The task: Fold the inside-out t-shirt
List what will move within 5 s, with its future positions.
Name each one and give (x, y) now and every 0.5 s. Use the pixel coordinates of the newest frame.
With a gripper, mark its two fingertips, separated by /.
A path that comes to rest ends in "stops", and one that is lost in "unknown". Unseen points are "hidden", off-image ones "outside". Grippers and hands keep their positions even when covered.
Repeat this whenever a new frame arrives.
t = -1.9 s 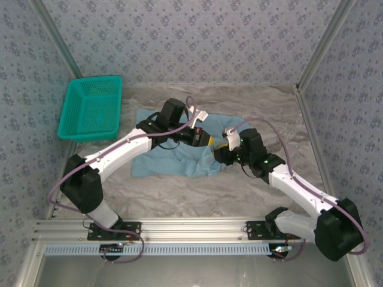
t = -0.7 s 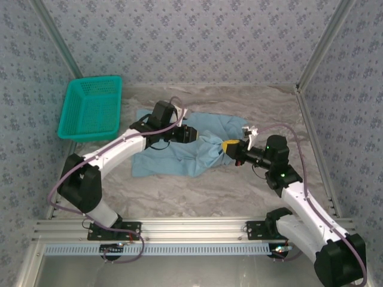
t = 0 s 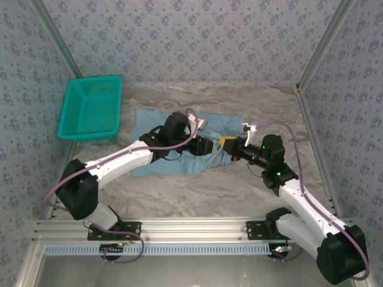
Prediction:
robot's left gripper: (207, 144)/(214, 147) (203, 138)/(203, 138) (190, 143)/(190, 143) (195, 140)/(195, 140) (195, 139)/(195, 139) (194, 139)/(194, 139) (188, 135)/(188, 135) (180, 136)/(187, 141) (191, 142)/(198, 148) (196, 141)/(201, 147) (196, 142)/(200, 146)
robot's right gripper: (220, 139)/(221, 139) (228, 141)/(228, 141) (229, 139)/(229, 139) (213, 148)/(223, 143) (206, 158)/(218, 147) (210, 152)/(210, 152) (210, 147)/(211, 147) (213, 141)/(213, 140) stops

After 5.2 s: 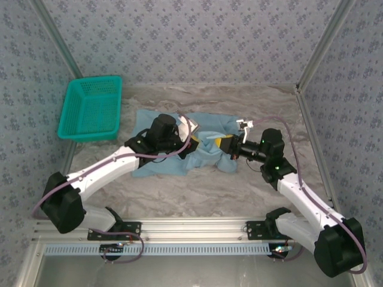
robot's left gripper: (198, 142)/(199, 142) (192, 142)/(192, 142) (192, 143)/(192, 143) (192, 142)/(192, 142) (193, 143)/(193, 143) (189, 138)/(189, 138) (185, 137)/(185, 137) (182, 136)/(182, 136) (188, 139)/(188, 139) (190, 137)/(190, 137) (192, 139)/(192, 139)
robot's right gripper: (216, 139)/(216, 139) (227, 137)/(227, 137) (217, 147)/(225, 143) (210, 148)/(217, 143) (205, 152)/(211, 148) (214, 145)/(214, 144) (218, 141)/(218, 141) (220, 138)/(220, 138) (228, 138)/(229, 138) (215, 148)/(225, 145) (204, 149)/(218, 141)

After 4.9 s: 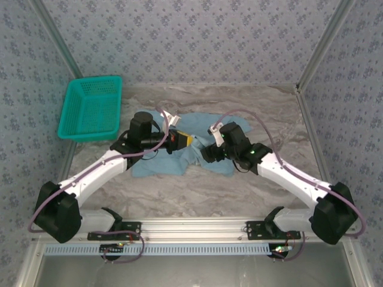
robot's left gripper: (192, 139)/(192, 139) (190, 138)/(190, 138) (189, 138)/(189, 138) (189, 138)/(189, 138) (189, 138)/(189, 138) (187, 134)/(187, 134) (209, 153)/(209, 153) (214, 167)/(214, 167) (195, 156)/(196, 156) (190, 146)/(199, 151) (209, 131)/(220, 145)
robot's right gripper: (204, 150)/(219, 142) (221, 137)/(227, 135) (224, 139)/(231, 136) (214, 145)/(220, 144) (216, 144)/(216, 144) (237, 129)/(237, 129) (248, 136)/(249, 136) (253, 145)/(253, 145) (237, 153)/(238, 153) (223, 143)/(223, 143) (228, 133)/(228, 133)

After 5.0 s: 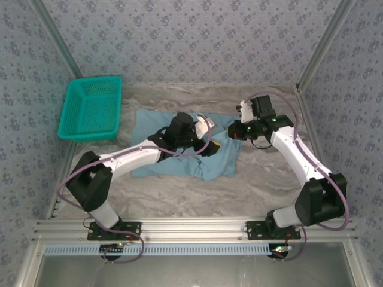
robot's left gripper: (209, 132)/(219, 145) (216, 134)/(225, 149) (225, 138)/(231, 150) (226, 146)/(227, 146) (218, 143)/(218, 143) (217, 146)/(217, 146) (216, 147)/(216, 147) (216, 147)/(216, 147) (216, 147)/(216, 147) (205, 140)/(211, 147) (133, 161)/(144, 159)
robot's right gripper: (228, 133)/(228, 133) (231, 140)/(232, 140) (231, 140)/(232, 140) (232, 138)/(232, 138) (227, 131)/(234, 131) (215, 136)/(220, 131) (215, 141)/(216, 136) (216, 139)/(217, 136) (217, 139)/(217, 138) (226, 132)/(226, 132) (238, 128)/(238, 128)

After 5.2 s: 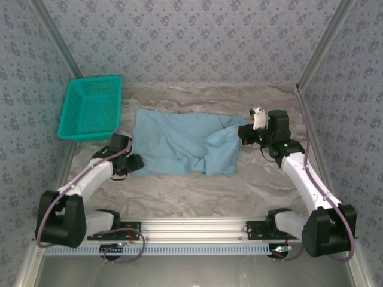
light blue t-shirt: (187, 143) (187, 143) (187, 143) (189, 139) (192, 131) (195, 122) (201, 123) (209, 138) (210, 152) stops
robot's left gripper: (129, 168)/(139, 164) (134, 162)/(142, 159) (137, 160)/(141, 158) (137, 161)/(139, 160) (134, 153)/(134, 153) (109, 106)/(109, 106) (78, 93)/(78, 93) (99, 77)/(99, 77) (137, 96)/(143, 94) (138, 112)/(148, 107) (138, 157)/(149, 154)
robot's right gripper: (238, 128)/(238, 128) (238, 128)/(238, 128) (238, 128)/(238, 128) (238, 128)/(239, 128) (247, 125)/(247, 125) (289, 81)/(289, 81) (340, 75)/(341, 75) (327, 38)/(328, 38) (247, 67)/(254, 67) (237, 111)/(248, 112) (245, 135)/(254, 138)

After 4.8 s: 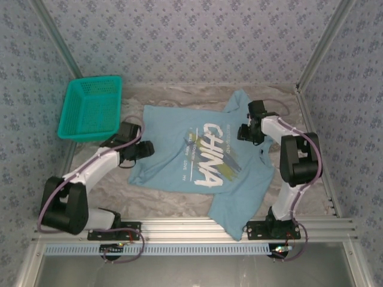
light blue t-shirt: (210, 155) (211, 149) (212, 146) (213, 144) stops
robot's left gripper: (140, 153)/(150, 149) (138, 160)/(149, 157) (146, 169)/(159, 168) (146, 173)/(154, 174) (133, 175)/(136, 174) (141, 176)/(153, 175) (136, 175)/(140, 174) (137, 181)/(147, 178) (142, 188)/(148, 186) (143, 186)/(144, 185) (144, 173)/(144, 173)
robot's right gripper: (242, 137)/(251, 139) (244, 125)/(252, 127) (244, 119)/(252, 121) (229, 138)/(238, 141) (236, 144)/(242, 147) (236, 144)/(242, 147) (237, 145)/(242, 147) (237, 145)/(242, 146) (237, 145)/(242, 146) (237, 145)/(242, 147) (234, 146)/(244, 148)

